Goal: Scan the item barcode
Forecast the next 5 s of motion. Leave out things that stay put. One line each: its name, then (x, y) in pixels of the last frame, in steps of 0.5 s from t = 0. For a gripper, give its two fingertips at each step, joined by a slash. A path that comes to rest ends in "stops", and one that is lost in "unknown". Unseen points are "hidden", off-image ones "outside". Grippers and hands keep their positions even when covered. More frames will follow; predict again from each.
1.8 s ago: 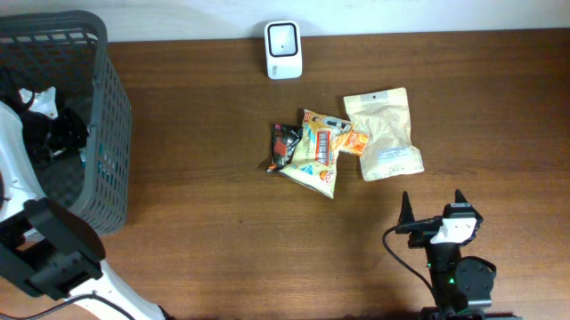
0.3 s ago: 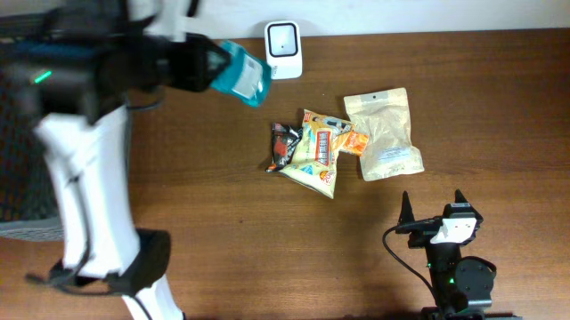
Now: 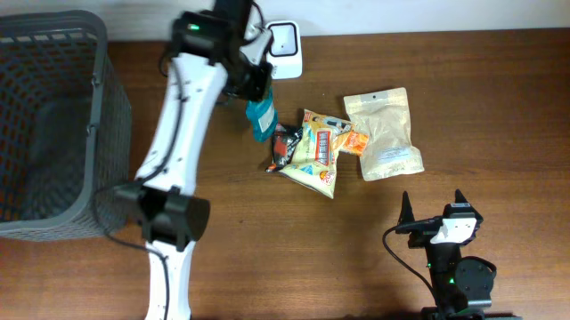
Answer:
robot's left gripper: (256, 93)/(267, 95) (241, 100)/(277, 103) (190, 60)/(190, 60) (156, 154)/(156, 154) (100, 167)/(100, 167) (96, 152)/(96, 152) (146, 94)/(199, 82) (138, 77)/(189, 66) (124, 87)/(171, 71) (120, 101)/(168, 86) (120, 102)/(168, 86)
robot's right gripper: (407, 192)/(455, 190) (407, 192)/(455, 190) (407, 192)/(455, 190) (407, 192)/(455, 190) (407, 192)/(455, 190) (407, 192)/(455, 190) (407, 192)/(455, 190) (389, 196)/(433, 182) (376, 174)/(413, 144) (298, 116)/(318, 117) (249, 95)/(280, 98)

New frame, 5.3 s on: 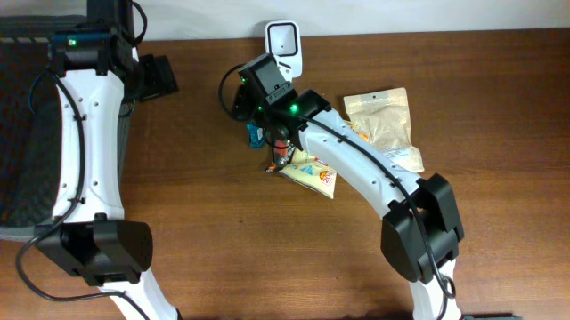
blue mouthwash bottle: (257, 122) (258, 122) (258, 126) (258, 132) (258, 138) (259, 141) (259, 142) (260, 144) (260, 144) (260, 144) (258, 139)
robot's right gripper: (237, 103)/(266, 113) (246, 100)/(267, 100) (247, 102)/(256, 99) (260, 113)/(266, 107) (241, 130)/(265, 99) (242, 116)/(287, 120) (243, 123)/(280, 126) (249, 120)/(277, 121) (250, 119)/(272, 127) (253, 118)/(269, 124) (243, 111)/(253, 111)

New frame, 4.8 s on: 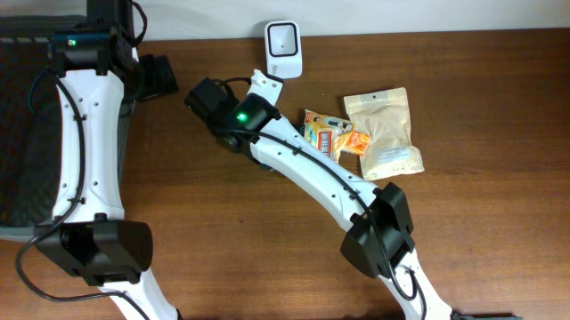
blue mouthwash bottle: (260, 144) (254, 131) (263, 126) (263, 126) (263, 126) (262, 125) (260, 118) (260, 119) (259, 119) hidden hidden
robot's right gripper: (255, 118)/(266, 122) (236, 111)/(245, 106) (245, 115)/(266, 100) (266, 89)/(316, 84) (245, 101)/(279, 103) (253, 108)/(267, 108) (248, 100)/(263, 97) (249, 110)/(291, 101) (263, 146)/(304, 142) (232, 112)/(274, 110) (234, 107)/(272, 105)

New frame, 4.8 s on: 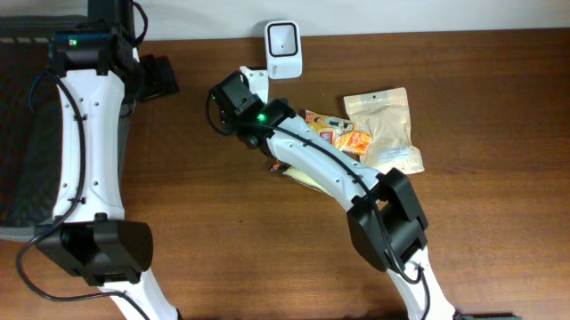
blue mouthwash bottle: hidden hidden (265, 117) (276, 76) (265, 42) (299, 38) (348, 45) (539, 114) (568, 144) (568, 144) hidden
robot's right gripper: (233, 111)/(273, 109) (239, 109)/(273, 108) (252, 102)/(279, 101) (279, 57)/(300, 67) (274, 27)/(284, 47) (313, 21)/(316, 43) (366, 17)/(374, 38) outside outside outside (493, 53)/(523, 83)

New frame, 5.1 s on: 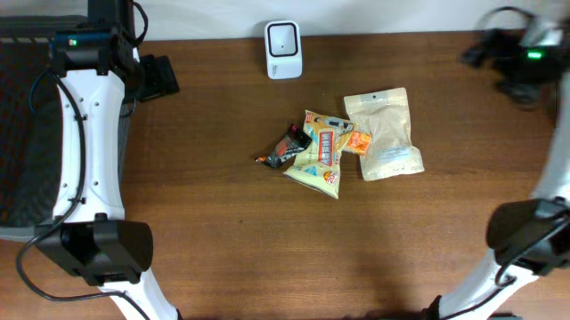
yellow wipes pack: (321, 154) (321, 154) (301, 178) (298, 185) (305, 185) stops
black and red snack packet: (286, 148) (286, 148) (269, 151) stops
robot's left gripper: (121, 102)/(168, 87) (121, 102)/(168, 86) (121, 102)/(168, 87) (121, 102)/(168, 87) (121, 102)/(168, 87) (150, 109)/(194, 91) (248, 132)/(267, 132) (270, 175)/(270, 175) (272, 181)/(272, 181) stops
robot's right gripper: (454, 57)/(487, 80) (323, 163)/(348, 157) (311, 200)/(311, 200) (323, 147)/(328, 146) (339, 174)/(339, 174) (305, 145)/(346, 146) (305, 145)/(346, 146) (311, 146)/(351, 147) stops

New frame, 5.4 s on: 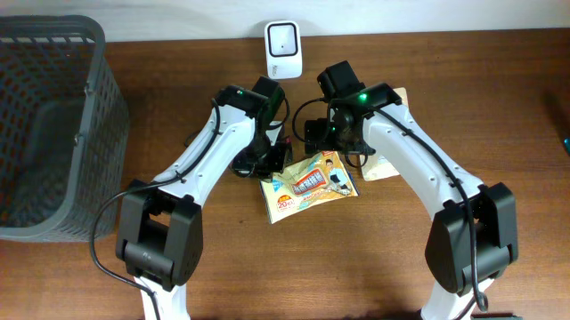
yellow wipes pack: (306, 185) (306, 185) (306, 188) (313, 190) (296, 190) (292, 190) (291, 190) (373, 152) (341, 165) (327, 180) (327, 183)
small orange pack: hidden hidden (354, 140) (354, 140) (354, 140) (354, 140) (354, 140) (354, 140) hidden (323, 140) (323, 140)
robot's left gripper: (272, 180)/(272, 180) (284, 187)/(284, 187) (254, 182)/(254, 182) (299, 197)/(299, 197) (247, 185)/(247, 185) (193, 160)/(234, 148) (189, 160)/(231, 147) (190, 159)/(231, 147) (189, 161)/(230, 149) (224, 159)/(233, 157) (307, 172)/(307, 172)
robot's right gripper: (311, 146)/(351, 147) (338, 143)/(343, 143) (337, 181)/(337, 181) (342, 177)/(343, 177) (358, 185)/(358, 185) (330, 175)/(368, 174) (322, 192)/(343, 193) (378, 133)/(378, 133) (311, 162)/(311, 162) (319, 144)/(351, 140) (351, 181)/(353, 182)

